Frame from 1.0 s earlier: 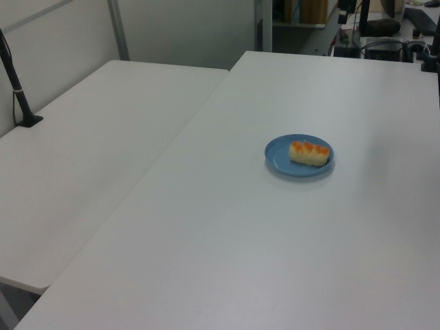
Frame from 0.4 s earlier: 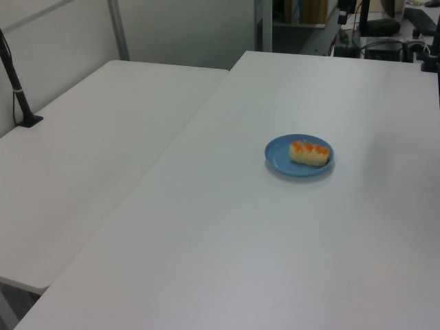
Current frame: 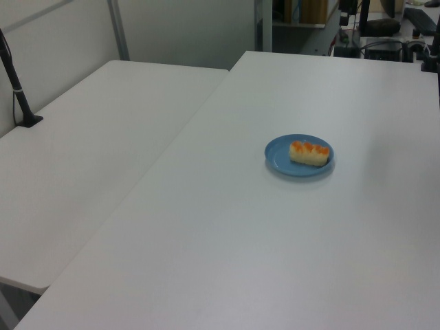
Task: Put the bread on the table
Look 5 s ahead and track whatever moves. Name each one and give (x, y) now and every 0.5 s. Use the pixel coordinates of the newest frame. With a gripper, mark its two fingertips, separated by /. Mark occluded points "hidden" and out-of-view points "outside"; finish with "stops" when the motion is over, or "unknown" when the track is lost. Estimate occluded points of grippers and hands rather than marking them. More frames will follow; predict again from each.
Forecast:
golden bread loaf: (309, 153) (309, 153) (309, 153) (309, 153) (309, 153) (309, 153) (309, 151) (325, 119) (354, 94) (353, 98) (352, 100)
gripper: (352, 15)/(344, 26) (350, 19)/(342, 29) (344, 38)/(339, 50) (317, 88)/(311, 103) (319, 120)/(314, 136) (312, 141)/(304, 156) (309, 151)/(306, 157) (325, 112)/(324, 118) (355, 91)/(353, 96) (352, 97)/(349, 103) (353, 73)/(346, 88)

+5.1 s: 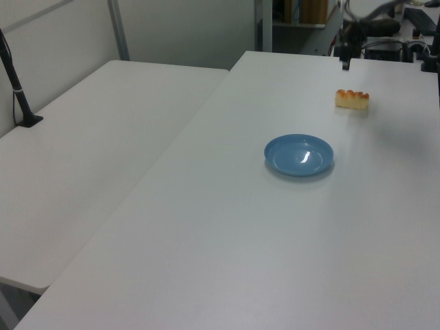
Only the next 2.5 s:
gripper: (356, 58)/(346, 72) (354, 24)/(336, 35) (342, 32)/(326, 44) (339, 33)/(326, 44) (332, 38)/(321, 49) (332, 36)/(320, 46)

